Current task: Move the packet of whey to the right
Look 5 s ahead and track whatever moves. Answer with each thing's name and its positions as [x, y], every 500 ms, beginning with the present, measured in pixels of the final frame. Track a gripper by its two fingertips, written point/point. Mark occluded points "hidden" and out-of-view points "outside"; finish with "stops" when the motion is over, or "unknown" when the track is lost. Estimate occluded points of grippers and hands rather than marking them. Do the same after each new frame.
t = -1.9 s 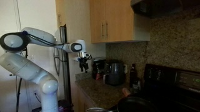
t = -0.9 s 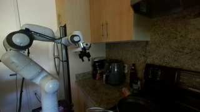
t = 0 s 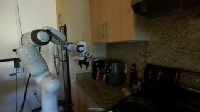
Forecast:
gripper: [87, 69]/[81, 68] [88, 66]/[84, 65] [92, 66]/[88, 64] [93, 63]/[89, 61] [96, 62]/[93, 60] [98, 60]/[95, 58] [99, 63]/[96, 61] [99, 60]/[97, 58] [99, 60]/[98, 59] stops

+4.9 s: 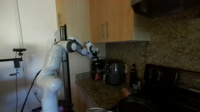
black and red whey packet: [99, 68] [95, 67] [92, 65] [87, 62] [87, 64] [87, 67] [93, 71] [100, 76] [102, 83] [108, 85] [110, 85]
gripper: [98, 60]/[98, 60] [95, 57]/[95, 57] [92, 54]/[92, 54] [87, 51]/[87, 51] [85, 47]/[85, 47] [86, 53]/[86, 53] [93, 58]/[93, 58] [98, 58]/[99, 58] [101, 67]/[101, 67] [105, 69]/[105, 69] [107, 70]/[107, 69]

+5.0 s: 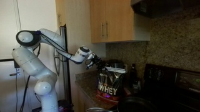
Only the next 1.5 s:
gripper: [107, 70]/[107, 69] [107, 70]/[107, 69] [104, 67]/[107, 64] [98, 62]/[101, 57]

